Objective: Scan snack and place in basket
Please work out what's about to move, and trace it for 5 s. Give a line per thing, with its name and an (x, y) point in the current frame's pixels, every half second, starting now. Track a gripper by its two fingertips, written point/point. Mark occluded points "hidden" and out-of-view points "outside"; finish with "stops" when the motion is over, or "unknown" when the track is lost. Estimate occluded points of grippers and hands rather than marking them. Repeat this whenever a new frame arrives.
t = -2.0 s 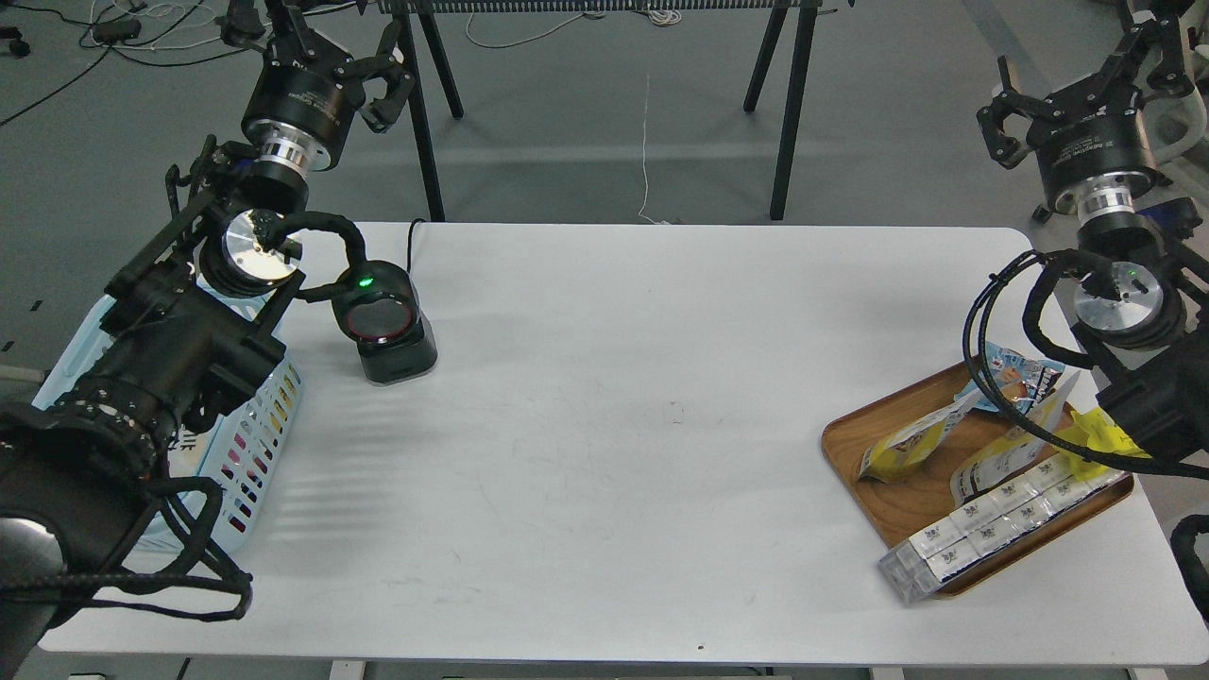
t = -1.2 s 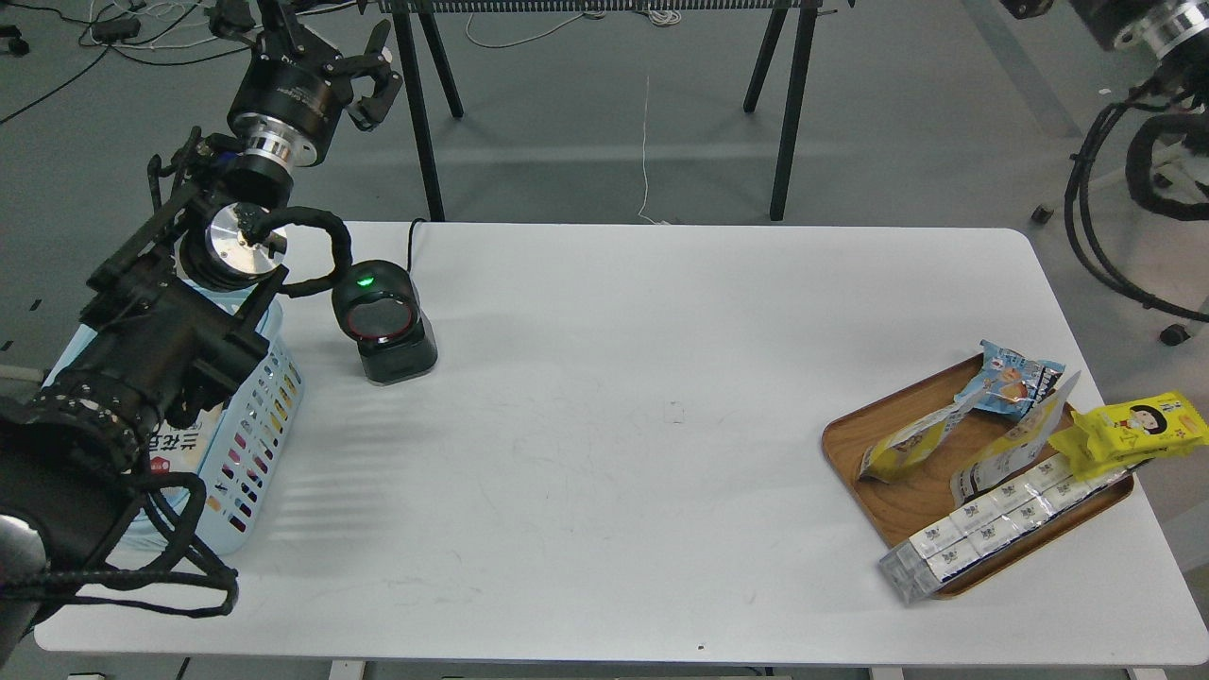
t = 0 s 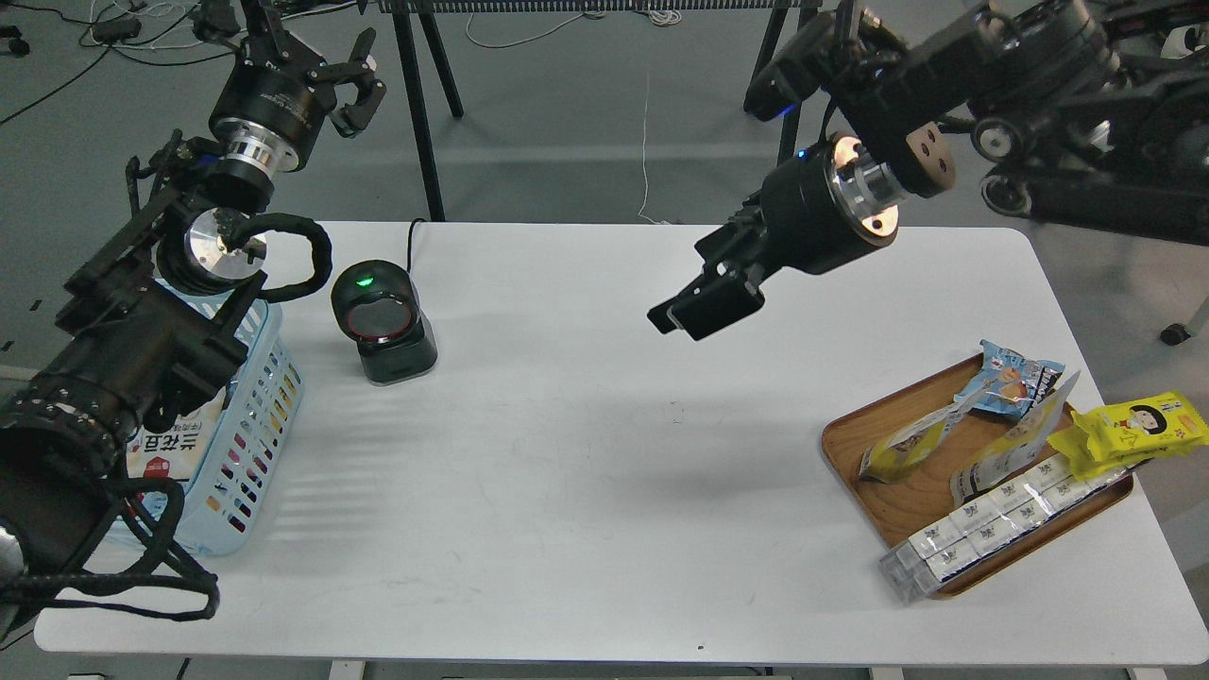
yellow and white snack pouch: (916, 440) (916, 440) (916, 440) (916, 440) (913, 440) (912, 418) (803, 343) (696, 388) (651, 424) (638, 436) (646, 444)
robot's left gripper: outside/(379, 52) outside/(371, 63) outside/(376, 65) outside/(374, 64) outside/(372, 66) (292, 0)/(373, 67) outside/(374, 66) (294, 4)/(376, 70) (293, 6)/(375, 72) (293, 16)/(374, 81) (292, 16)/(372, 81)
robot's right gripper: (658, 318)/(703, 258) (794, 441)/(786, 359) (891, 451)/(871, 381) (920, 442)/(907, 389) (932, 413)/(932, 412) (940, 393)/(940, 393) (856, 329)/(856, 329) (736, 367)/(736, 367) (683, 403)/(683, 402) (654, 416)/(654, 414) (645, 415)/(645, 413)

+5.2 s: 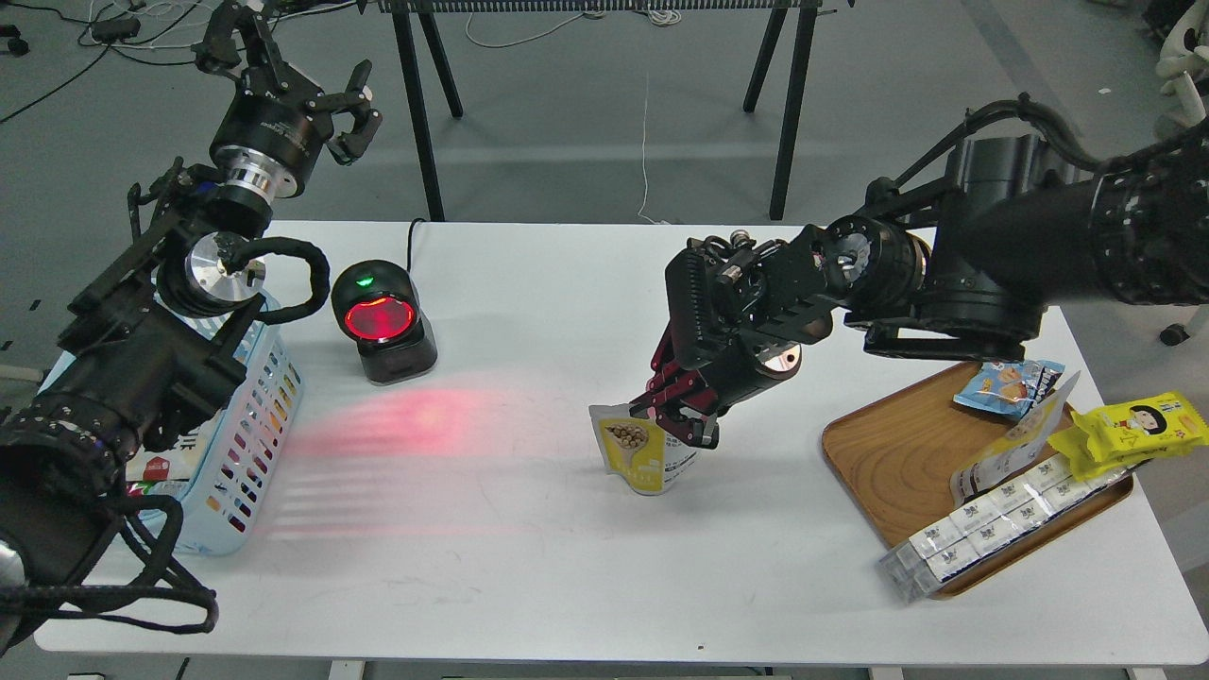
robot's left gripper: (294, 18)/(374, 82) (294, 16)/(374, 81) (293, 16)/(374, 81) (290, 3)/(372, 70) outside/(428, 13) outside/(542, 5) (809, 210)/(743, 158) (769, 424)/(748, 337) (682, 447)/(674, 400) (652, 426)/(648, 406) (637, 419)/(637, 419)
robot's right gripper: (644, 418)/(644, 415) (646, 414)/(646, 412) (648, 424)/(645, 388) (679, 353)/(694, 288) (769, 106)/(827, 96) outside/(987, 61) (1207, 13)/(1102, 84) (1150, 108)/(1047, 154) (1133, 87)/(1027, 131) stops

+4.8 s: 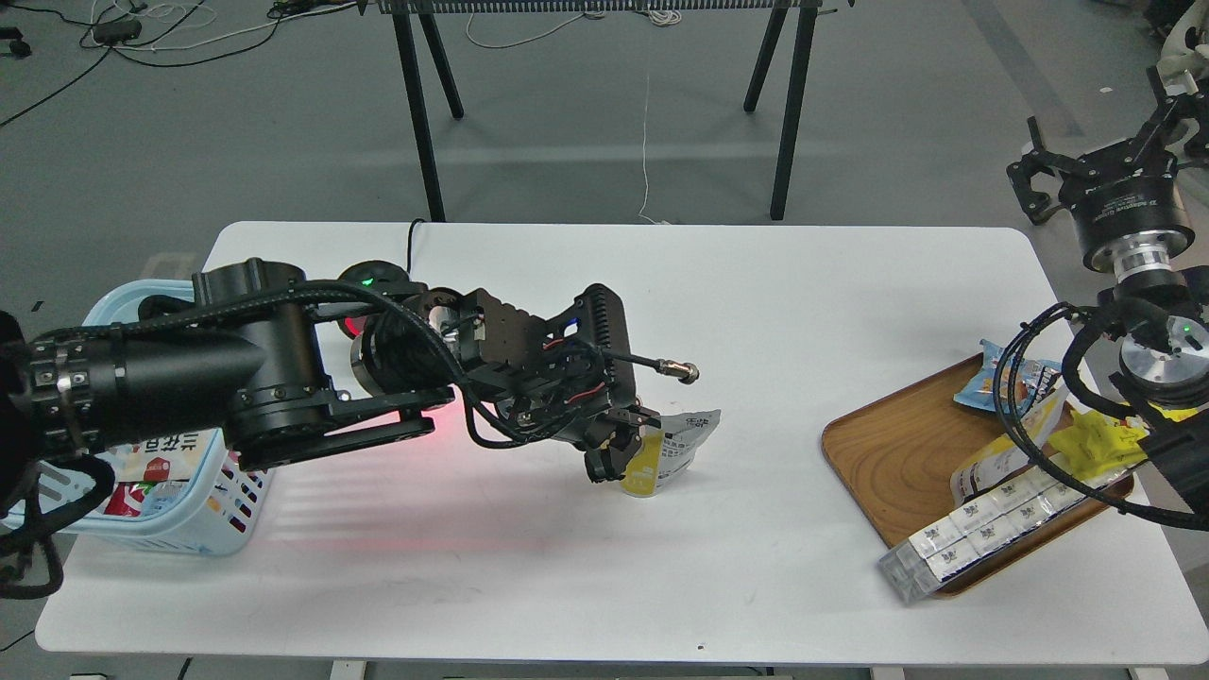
yellow and white snack pouch: (659, 450) (630, 419) (569, 388) (511, 372) (453, 356) (419, 345) (425, 354) (423, 368) (427, 364) (430, 345) (431, 340)
robot's left gripper: (642, 420)/(642, 420) (615, 410)/(615, 410) (535, 352)/(535, 352) (439, 330)/(439, 330) (398, 317)/(398, 317) (394, 312)/(394, 312) (398, 317)/(398, 317) (399, 334)/(399, 334) (400, 332)/(400, 332) (407, 305)/(407, 305) (401, 307)/(401, 307)

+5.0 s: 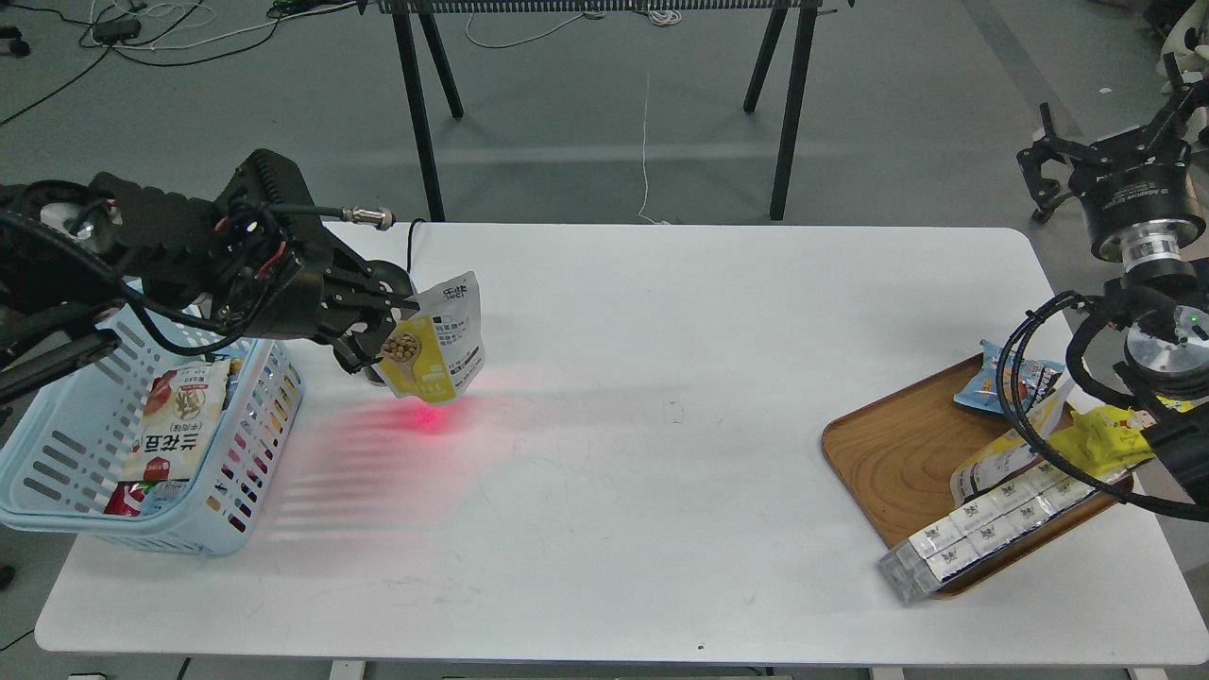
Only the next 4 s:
yellow and white snack pouch: (431, 340) (384, 282) (166, 259) (172, 322) (179, 385) (185, 433) stops
robot's left gripper: (402, 308)/(402, 308) (337, 238)/(337, 238) (92, 220)/(92, 220) (33, 297)/(33, 297) (48, 326)/(34, 309) (186, 153)/(136, 129) outside outside outside/(314, 33)
robot's right gripper: (1151, 76)/(1041, 118) (1151, 78)/(1041, 120) (1152, 78)/(1042, 120) (1145, 77)/(1036, 118) (1144, 77)/(1035, 119) (1158, 67)/(1046, 110) outside/(1089, 30) outside/(1086, 28) (1164, 29)/(1049, 69)

